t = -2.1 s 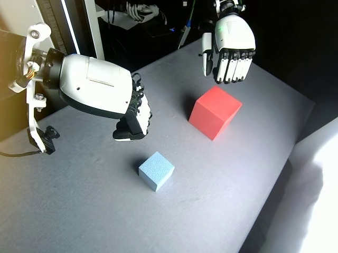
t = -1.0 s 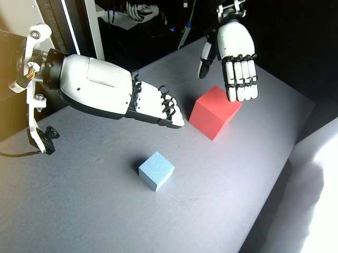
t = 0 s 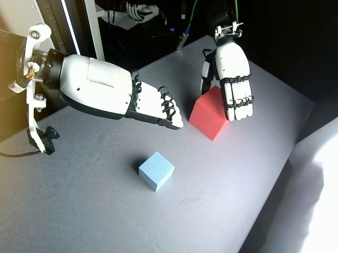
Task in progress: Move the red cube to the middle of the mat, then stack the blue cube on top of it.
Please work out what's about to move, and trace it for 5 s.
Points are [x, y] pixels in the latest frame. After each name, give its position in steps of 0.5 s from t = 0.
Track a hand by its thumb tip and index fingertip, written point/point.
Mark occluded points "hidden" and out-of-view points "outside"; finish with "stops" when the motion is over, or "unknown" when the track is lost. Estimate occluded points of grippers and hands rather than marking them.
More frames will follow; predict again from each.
red cube: [215, 113] [216, 115] [217, 117] [216, 117] [215, 116] [214, 114] [214, 110] [211, 113] [202, 118] [194, 122] [189, 126]
left robot hand: [135, 96]/[173, 105] [135, 96]/[173, 106] [135, 96]/[173, 106] [135, 96]/[173, 106] [135, 97]/[172, 107] [135, 97]/[172, 107] [135, 97]/[172, 107] [135, 98]/[171, 108] [137, 106]/[175, 125] [140, 115]/[178, 143] [142, 121]/[182, 153]
right robot hand: [203, 96]/[231, 120] [209, 100]/[235, 126] [210, 102]/[236, 129] [209, 103]/[236, 130] [208, 102]/[234, 130] [206, 101]/[232, 130] [206, 95]/[233, 128] [202, 98]/[234, 130] [194, 101]/[225, 134] [185, 105]/[215, 139] [180, 110]/[210, 143]

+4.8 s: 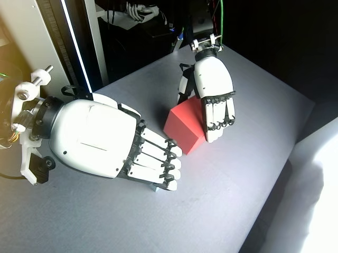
red cube: [189, 124] [190, 128] [190, 129] [192, 129] [193, 131] [195, 134] stops
light blue cube: [156, 171] [156, 171] [156, 171] hidden hidden hidden [156, 171] [156, 170] [155, 168] [153, 166] [151, 165]
left robot hand: [141, 121]/[181, 153] [143, 121]/[183, 153] [143, 122]/[185, 156] [143, 129]/[182, 166] [148, 132]/[184, 170] [154, 135]/[187, 175] [157, 142]/[188, 183] [147, 150]/[178, 181] [141, 154]/[172, 180] [139, 154]/[170, 176] [138, 154]/[166, 174]
right robot hand: [180, 108]/[210, 142] [180, 112]/[211, 145] [180, 112]/[210, 145] [181, 112]/[214, 144] [183, 107]/[224, 137] [186, 102]/[233, 131] [192, 93]/[243, 121] [201, 83]/[246, 110] [205, 76]/[245, 102] [204, 75]/[239, 101] [202, 74]/[236, 100]

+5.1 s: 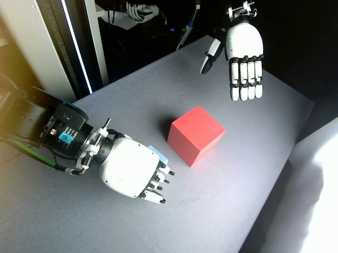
light blue cube: [150, 165] [147, 172] [140, 175] [156, 166] [173, 154] [200, 141] hidden hidden hidden hidden hidden
left robot hand: [137, 154]/[165, 174] [133, 161]/[164, 180] [127, 166]/[158, 182] [140, 160]/[175, 171] [157, 150]/[193, 154] [185, 130]/[222, 128] [192, 108]/[227, 101] [191, 114]/[225, 108] [189, 118]/[224, 112] [186, 114]/[234, 108] [182, 111]/[245, 115]
right robot hand: [202, 73]/[235, 100] [200, 72]/[226, 98] [199, 72]/[224, 98] [200, 73]/[225, 97] stops

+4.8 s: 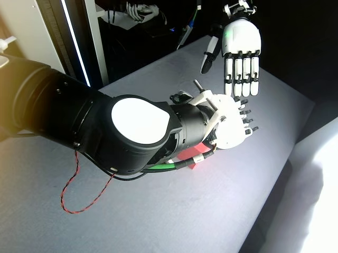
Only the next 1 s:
left robot hand: [185, 108]/[243, 104] [177, 116]/[248, 131] [124, 135]/[186, 172]

